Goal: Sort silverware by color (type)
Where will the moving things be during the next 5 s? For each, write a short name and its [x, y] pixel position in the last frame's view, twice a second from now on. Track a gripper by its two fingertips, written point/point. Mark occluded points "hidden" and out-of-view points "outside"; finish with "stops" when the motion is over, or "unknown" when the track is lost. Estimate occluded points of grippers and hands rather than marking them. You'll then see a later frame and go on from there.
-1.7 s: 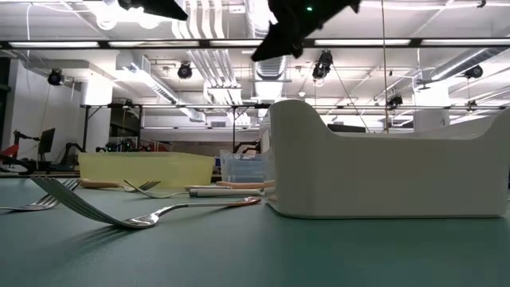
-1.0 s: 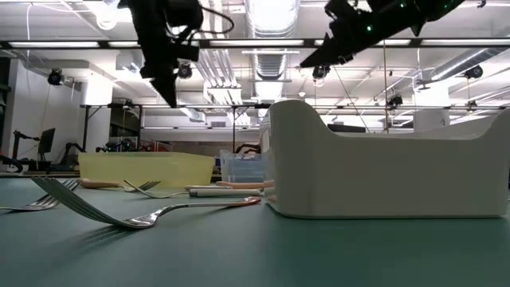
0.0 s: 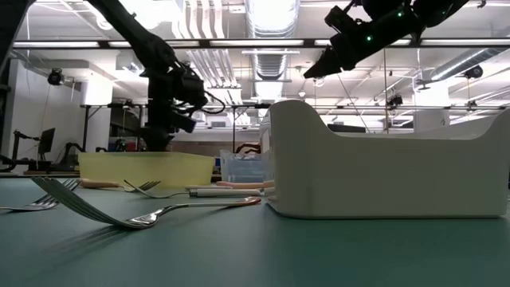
yellow plastic bin: [147, 170] [147, 170] [147, 170] [147, 170] [147, 170] [147, 170] [142, 170] [137, 170] [132, 170] stops
robot's left gripper: [158, 165]/[158, 165] [162, 166]/[162, 166] [159, 167]/[159, 167] [158, 173]/[158, 173] [155, 176]/[155, 176] [147, 182]/[147, 182] [132, 183]/[132, 183] [123, 180]/[123, 180] [115, 178]/[115, 178] [141, 152]/[141, 152] [192, 84]/[192, 84]
robot's right gripper: [304, 76]/[304, 76] [303, 75]/[303, 75] [303, 75]/[303, 75] [303, 75]/[303, 75] [303, 75]/[303, 75] [303, 75]/[303, 75] [303, 75]/[303, 75] [303, 74]/[303, 74] [303, 74]/[303, 74] [303, 74]/[303, 74] [323, 104]/[323, 104]

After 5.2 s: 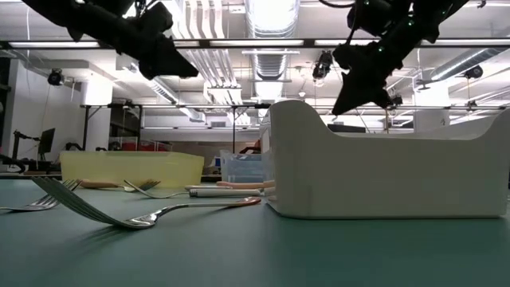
robot's left gripper: [197, 75]/[197, 75] [200, 89]/[200, 89] [204, 97]/[204, 97] [206, 109]/[206, 109] [210, 115]/[210, 115] [222, 110]/[222, 110] [244, 113]/[244, 113] [242, 145]/[242, 145] [226, 152]/[226, 152] [172, 152]/[172, 152] [128, 154]/[128, 154]
robot's right gripper: [334, 114]/[334, 114] [356, 129]/[356, 129] [357, 129]/[357, 130] [364, 138]/[365, 139] [365, 138]/[365, 138] [365, 137]/[365, 137] [361, 134]/[361, 134] [354, 130]/[354, 130] [352, 130]/[352, 130] [351, 129]/[352, 129] [348, 127]/[349, 127]

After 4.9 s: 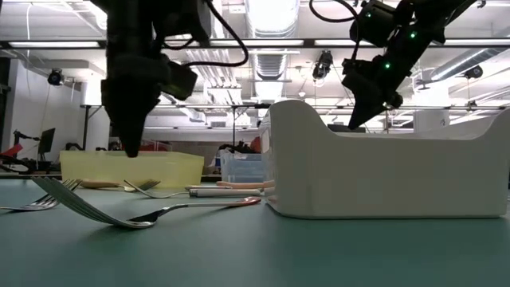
robot's left gripper: [129, 155]/[129, 155] [172, 148]/[172, 148] [198, 168]/[197, 169] [213, 179]/[213, 180] [215, 192]/[216, 197] [214, 199]/[214, 201] [213, 195]/[213, 195] [205, 170]/[205, 170] [197, 170]/[196, 170] [191, 175]/[191, 175] [194, 171]/[192, 174]
robot's right gripper: [350, 128]/[350, 128] [345, 124]/[345, 124] [344, 123]/[344, 123] [344, 123]/[344, 123] [344, 123]/[344, 123] [344, 123]/[344, 123] [343, 123]/[343, 123] [307, 49]/[307, 49] [321, 82]/[321, 82] [326, 92]/[326, 92] [337, 104]/[337, 104]

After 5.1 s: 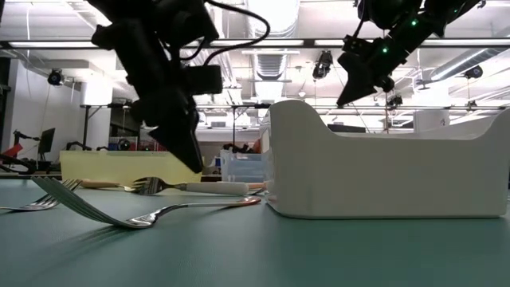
white-handled fork: [194, 187] [194, 187] [196, 165] [198, 142] [206, 117] [234, 96] [248, 107] [248, 127] [251, 152] [252, 163] [252, 163]
robot's left gripper: [200, 166]/[199, 169] [211, 178]/[210, 183] [202, 190]/[202, 191] [200, 158]/[200, 159] [216, 112]/[216, 113] [250, 94]/[250, 94] [264, 103]/[265, 103] [267, 128]/[267, 128] [265, 135]/[266, 135] [266, 141]/[267, 141] [269, 140]/[270, 140]

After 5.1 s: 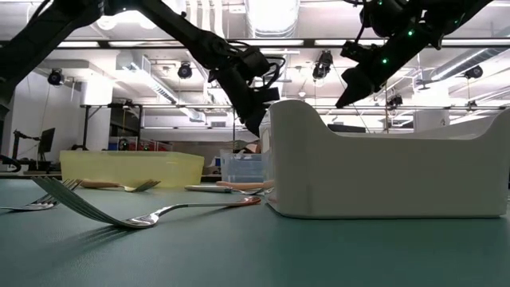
robot's left gripper: [269, 141]/[269, 141] [268, 141]/[268, 142] [267, 141]/[268, 142] [267, 141]/[268, 142] [267, 141]/[269, 142] [267, 138]/[271, 141] [267, 130]/[272, 132] [266, 134]/[265, 136] [276, 127]/[274, 130] [270, 148]/[269, 149] [265, 169]/[263, 170]

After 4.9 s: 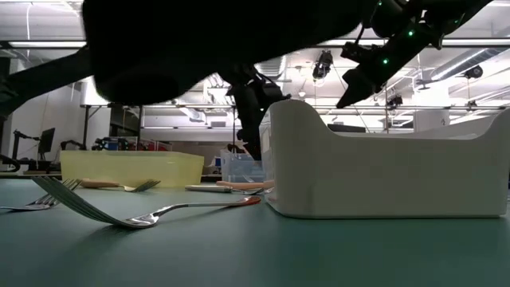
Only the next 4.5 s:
robot's left gripper: [266, 167]/[264, 167] [270, 170]/[267, 171] [267, 175]/[265, 176] [265, 177]/[263, 177] [267, 180]/[266, 181] [266, 181]/[265, 181] [264, 175]/[264, 175] [261, 167]/[261, 167] [271, 142]/[271, 142] [266, 126]/[266, 126]

